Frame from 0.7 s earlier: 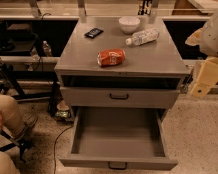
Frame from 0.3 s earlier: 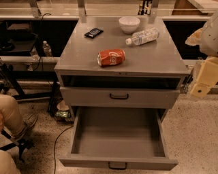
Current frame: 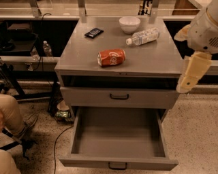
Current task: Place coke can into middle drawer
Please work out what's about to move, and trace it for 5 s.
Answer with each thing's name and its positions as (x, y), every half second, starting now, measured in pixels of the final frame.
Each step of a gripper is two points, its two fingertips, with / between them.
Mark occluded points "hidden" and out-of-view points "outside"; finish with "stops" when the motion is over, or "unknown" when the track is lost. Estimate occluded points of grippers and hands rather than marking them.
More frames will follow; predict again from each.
red coke can: (111, 57) (111, 57) (111, 57) (111, 57) (111, 57) (111, 57) (111, 57) (115, 61) (126, 62) (136, 62) (138, 76)
robot gripper: (181, 91)/(175, 38) (164, 78)/(157, 29) (141, 67)/(131, 24) (127, 67)/(116, 30) (121, 69)/(110, 36) (118, 72)/(109, 42) (116, 75)/(107, 48) (118, 71)/(113, 54) (128, 70)/(125, 54) (137, 71)/(134, 54) (138, 85)/(136, 69)

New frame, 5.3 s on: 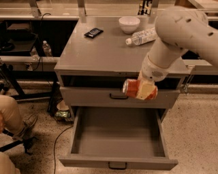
red coke can: (140, 89) (138, 107) (138, 111) (132, 117) (127, 122) (127, 128) (131, 133) (134, 134) (136, 135) (132, 138) (130, 137)
robot gripper: (140, 99)/(138, 83) (137, 115)/(136, 101) (136, 119)/(136, 105) (130, 125)/(131, 111) (124, 129)/(126, 117) (124, 135)/(127, 123) (128, 139)/(130, 128) (130, 140)/(133, 129) (133, 140)/(135, 129) (130, 143)/(136, 126) (132, 146)/(142, 124)

